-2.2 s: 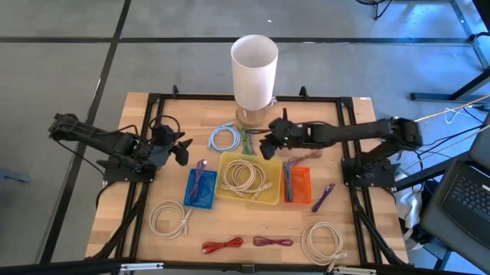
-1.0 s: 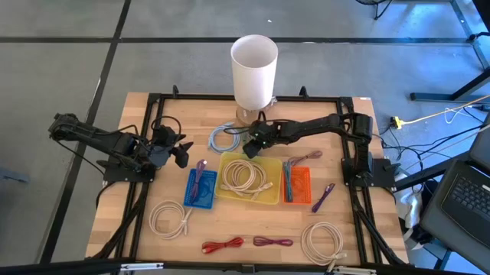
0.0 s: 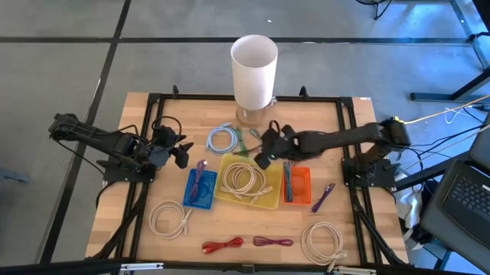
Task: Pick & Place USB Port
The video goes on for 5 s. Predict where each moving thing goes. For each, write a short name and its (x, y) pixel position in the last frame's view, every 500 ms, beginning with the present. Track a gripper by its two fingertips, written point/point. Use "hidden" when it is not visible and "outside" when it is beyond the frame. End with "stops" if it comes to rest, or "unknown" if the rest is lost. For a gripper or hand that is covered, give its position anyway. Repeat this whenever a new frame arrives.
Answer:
grey bundled cable: (265, 144) (276, 157) (288, 169) (295, 178) stops
robot's left gripper: (187, 136)/(193, 143) (186, 136)/(193, 143) (186, 135)/(192, 142) (186, 134)/(192, 141) (186, 134)/(192, 141) (186, 134)/(192, 141) (186, 134)/(192, 142) (187, 136)/(193, 144) (189, 170)/(189, 180) (177, 195)/(176, 205) (196, 211)/(192, 221)
robot's right gripper: (263, 143)/(264, 142) (289, 167)/(290, 166) (296, 176)/(297, 176) (296, 178)/(297, 177) (293, 179)/(294, 179) (290, 180)/(297, 179) (290, 173)/(300, 171) (284, 183)/(291, 176) (282, 185)/(288, 177) stops

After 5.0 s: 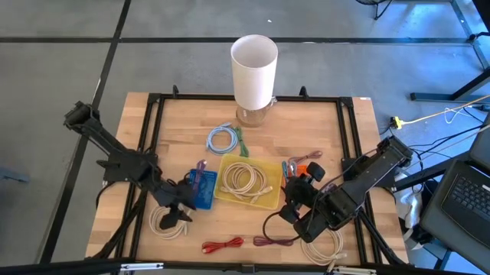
red bundled cable: (222, 245) (222, 245) (222, 245) (222, 244) (214, 230) (202, 175) (200, 167) (202, 173) (203, 178) stops
robot's left gripper: (196, 211)/(192, 221) (211, 229)/(206, 240) (223, 239)/(219, 250) (226, 242)/(225, 245) (219, 243)/(219, 244) (201, 162)/(202, 163) (198, 161)/(199, 162) (204, 171)/(205, 171) (205, 177)/(206, 178) (203, 174)/(208, 179) (200, 167)/(205, 173)

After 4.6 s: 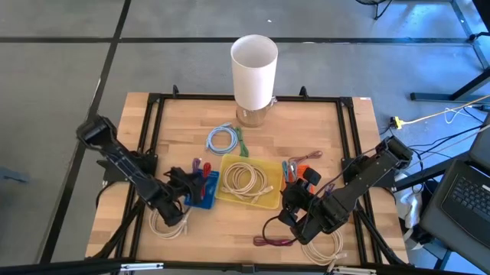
white coiled cable: (322, 244) (322, 244) (322, 244) (322, 244) (322, 244) (322, 244) (324, 243) (318, 235) (292, 209) (274, 183) (263, 179)
robot's left gripper: (203, 173)/(208, 178) (199, 165)/(204, 171) (192, 150)/(196, 160) (195, 180)/(194, 192) (193, 189)/(192, 200) stops
robot's right gripper: (280, 190)/(285, 182) (280, 191)/(285, 183) (279, 189)/(285, 181) (283, 198)/(289, 191) (307, 237)/(314, 232) (311, 248)/(318, 244) (312, 244)/(314, 243) (310, 241)/(311, 240) (279, 219)/(279, 218) (264, 190)/(264, 189) (253, 187)/(254, 187)

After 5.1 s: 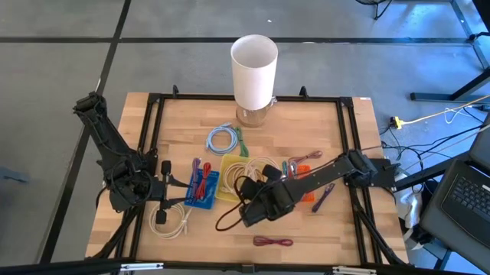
robot's right gripper: (252, 187)/(253, 187) (253, 190)/(253, 189) (250, 197)/(250, 196) (247, 195)/(251, 189) (250, 198)/(254, 190) (269, 252)/(270, 243) (271, 255)/(273, 248) (271, 247)/(272, 241) stops

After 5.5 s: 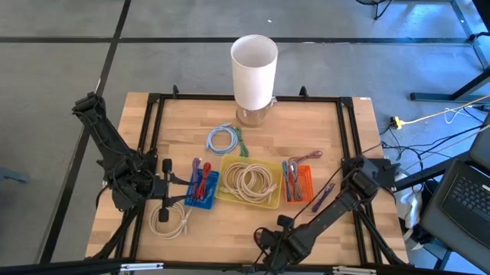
maroon bundled cable: (273, 240) (280, 215) (288, 192) (296, 176) (297, 173) (296, 177) (297, 180) (298, 183) stops
robot's right gripper: (274, 242)/(274, 242) (282, 220)/(282, 220) (294, 188)/(294, 187) (297, 176)/(297, 176) (297, 171)/(298, 171) (296, 175)/(297, 175) (296, 178)/(299, 177) (293, 177)/(299, 175) (306, 165)/(313, 162) (314, 153)/(317, 147) (310, 150)/(311, 144)

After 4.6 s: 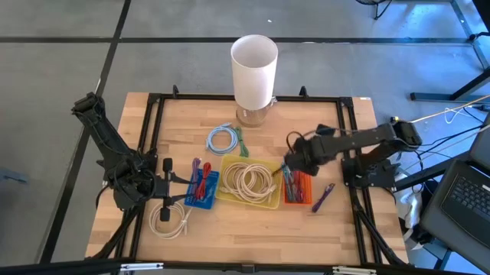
pink bundled cable: hidden hidden (305, 157) (305, 157) (305, 155) (302, 150) (299, 138) (263, 168) (244, 181) (236, 183) (234, 182)
robot's left gripper: (195, 184)/(195, 194) (195, 188)/(194, 198) (195, 186)/(195, 195) (195, 185)/(195, 194) (195, 184)/(195, 194) (195, 184)/(195, 194) (195, 184)/(195, 194) (198, 170)/(200, 178) (215, 174)/(215, 184) (225, 176)/(223, 186) (229, 177)/(225, 188)
robot's right gripper: (315, 150)/(317, 144) (310, 150)/(312, 144) (311, 153)/(312, 148) (311, 158)/(312, 153) (311, 155)/(311, 155) (308, 150)/(308, 150) (306, 141)/(306, 141) (272, 168)/(272, 168) (245, 180)/(245, 180) (238, 184)/(238, 184) (235, 180)/(235, 180)

